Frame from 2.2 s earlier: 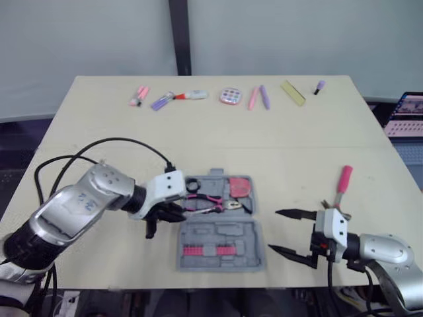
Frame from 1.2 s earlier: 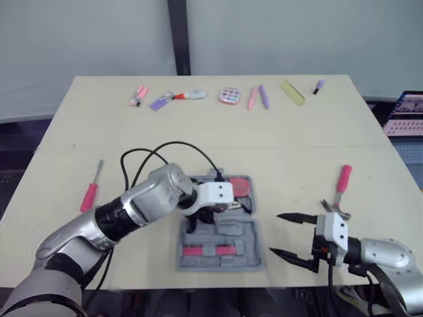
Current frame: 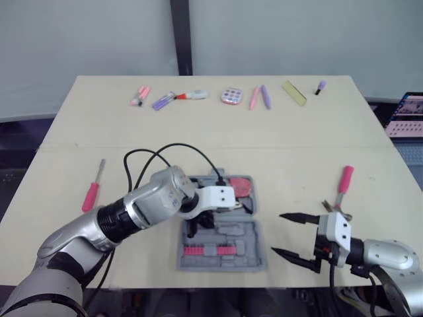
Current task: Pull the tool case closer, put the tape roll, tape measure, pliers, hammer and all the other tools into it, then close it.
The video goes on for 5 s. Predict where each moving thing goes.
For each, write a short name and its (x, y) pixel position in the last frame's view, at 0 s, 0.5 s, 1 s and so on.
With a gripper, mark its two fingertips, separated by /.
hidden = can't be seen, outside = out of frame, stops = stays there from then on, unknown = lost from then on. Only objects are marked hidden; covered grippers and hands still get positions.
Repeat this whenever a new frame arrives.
left gripper: (213, 221)/(214, 228) (212, 220)/(213, 227) (213, 221)/(213, 229) (217, 208)/(220, 232) (230, 195)/(231, 199) (216, 211)/(217, 214) (213, 216)/(214, 218) (214, 216)/(214, 219) (214, 216)/(215, 219) stops

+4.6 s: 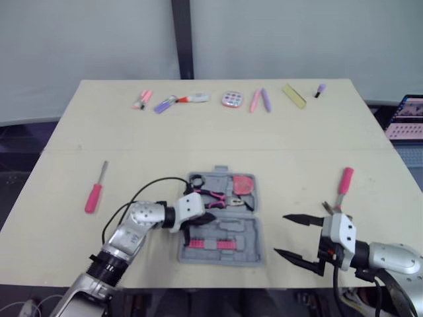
left gripper: (215, 217)/(216, 219) (217, 217)/(218, 220) (218, 218)/(219, 221) (219, 219)/(220, 222) (209, 209)/(210, 212) (171, 204)/(179, 216) (131, 222)/(150, 247) (135, 227)/(152, 255) (163, 223)/(172, 262) (172, 220)/(180, 260) (172, 217)/(181, 256)
right gripper: (282, 216)/(274, 248) (283, 217)/(274, 249) (283, 217)/(274, 249) (283, 216)/(274, 248) (280, 213)/(272, 246) (276, 213)/(268, 246) (275, 218)/(268, 250) (280, 219)/(271, 249) (290, 213)/(278, 240) (341, 188)/(315, 195) (356, 188)/(330, 187)

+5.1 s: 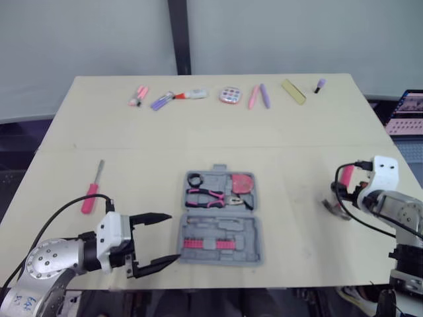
pink-handled hammer: (341, 192) (339, 191) (339, 191) (338, 189) (313, 186) (267, 190) (230, 207) (218, 226) (216, 232) stops
pink-handled screwdriver: (93, 188) (91, 189) (90, 190) (88, 191) (86, 192) (85, 192) (84, 192) (83, 192) (83, 192) (82, 193) (80, 194)
left gripper: (172, 217)/(181, 255) (173, 218)/(182, 257) (172, 221)/(181, 259) (169, 222)/(178, 259) (155, 219)/(166, 255) (134, 220)/(145, 256) (119, 228)/(130, 264) (120, 238)/(128, 277) (127, 242)/(134, 282) (134, 245)/(140, 286) (137, 246)/(145, 288)
right gripper: (359, 188)/(332, 186) (350, 201)/(330, 197) (346, 201)/(331, 198) (342, 198)/(332, 196) (324, 196)/(316, 197) (287, 198)/(283, 204) (256, 211)/(253, 217) (241, 225)/(239, 231) (238, 230)/(237, 236) (236, 231)/(236, 237) (234, 228)/(235, 235)

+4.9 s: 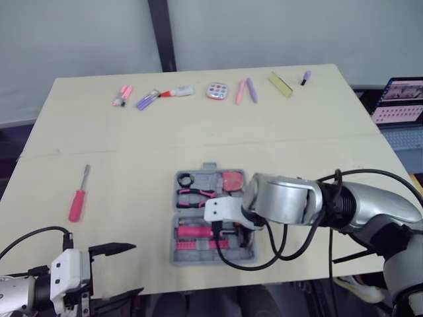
left gripper: (137, 246)/(144, 288) (139, 246)/(148, 287) (139, 247)/(148, 289) (139, 247)/(148, 289) (139, 246)/(148, 287) (139, 246)/(148, 286) (140, 244)/(150, 284) (144, 236)/(154, 275) (142, 240)/(152, 278) stops
right gripper: (235, 228)/(235, 236) (233, 227)/(234, 234) (233, 227)/(234, 234) (232, 228)/(233, 235) (232, 227)/(233, 235) (235, 220)/(235, 236) (233, 216)/(233, 235) (209, 224)/(209, 227) (208, 232)/(208, 234) (208, 230)/(208, 233) (210, 227)/(210, 230)

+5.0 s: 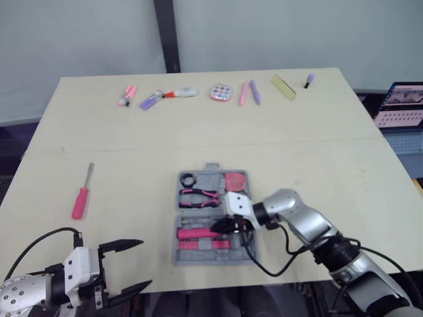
pink-handled screwdriver: (83, 192) (85, 191) (86, 191) (87, 192) (90, 193) (92, 194) (91, 193) (91, 192) (91, 190) stops
left gripper: (144, 242)/(153, 280) (143, 242)/(151, 281) (146, 240)/(154, 279) (149, 236)/(157, 275) (152, 235)/(160, 274) (154, 235)/(161, 273) (151, 235)/(159, 272) (147, 235)/(157, 271) (143, 238)/(153, 273) (137, 244)/(148, 281) (114, 222)/(137, 239)
right gripper: (210, 227)/(210, 230) (213, 227)/(213, 230) (214, 228)/(214, 231) (214, 229)/(214, 232) (215, 231)/(215, 234) (219, 233)/(218, 236) (234, 231)/(234, 237) (249, 229)/(249, 239) (267, 233)/(266, 251) (289, 245)/(288, 278) (284, 231)/(280, 267)

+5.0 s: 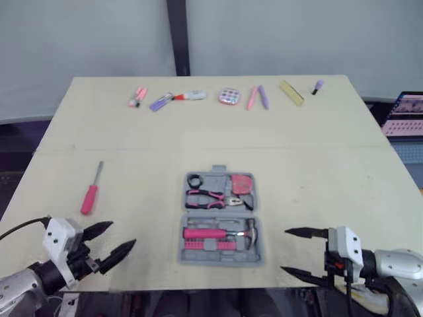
pink-handled screwdriver: (93, 188) (91, 189) (90, 190) (90, 189) (94, 187) (97, 187) (99, 187) (117, 197) (158, 217) (184, 236) (200, 246)
left gripper: (114, 222)/(137, 239) (72, 210)/(101, 215) (59, 206)/(88, 207) (76, 198)/(102, 200) (84, 194)/(108, 197) (89, 192)/(105, 195) (94, 190)/(103, 193) (113, 198)/(121, 203) (152, 213)/(157, 224) (176, 231)/(178, 243) (190, 241)/(192, 254)
right gripper: (284, 231)/(280, 267) (278, 226)/(275, 262) (279, 222)/(274, 256) (280, 220)/(274, 253) (280, 216)/(273, 249) (280, 216)/(273, 248) (280, 215)/(272, 247) (277, 216)/(271, 249) (275, 218)/(270, 251) (278, 221)/(273, 256) (281, 223)/(277, 258)

